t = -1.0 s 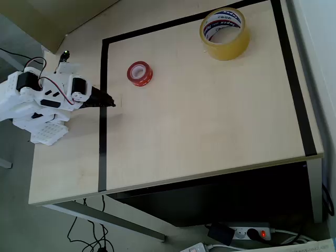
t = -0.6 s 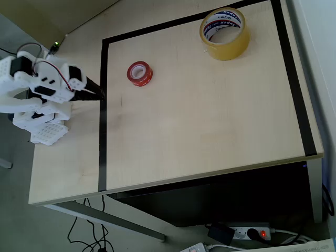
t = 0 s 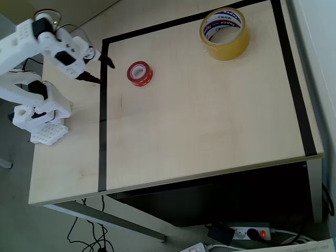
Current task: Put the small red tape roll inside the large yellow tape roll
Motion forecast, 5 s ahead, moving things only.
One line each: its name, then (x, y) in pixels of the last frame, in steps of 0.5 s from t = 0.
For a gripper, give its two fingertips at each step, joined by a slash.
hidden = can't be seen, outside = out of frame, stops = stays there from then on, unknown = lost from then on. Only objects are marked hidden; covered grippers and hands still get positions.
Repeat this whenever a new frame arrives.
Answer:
small red tape roll: (140, 74) (140, 74) (140, 74) (139, 74) (142, 76) (164, 29) (198, 22) (211, 29) (222, 35) (225, 38) (225, 38)
gripper: (103, 81)/(114, 69) (109, 88)/(122, 76) (118, 90)/(132, 77) (128, 90)/(141, 77) (134, 86)/(137, 83) (161, 45)/(163, 41) (197, 36)/(199, 31) (204, 27)/(205, 22) (205, 41)/(210, 28) (178, 55)/(178, 55) (122, 47)/(122, 47)

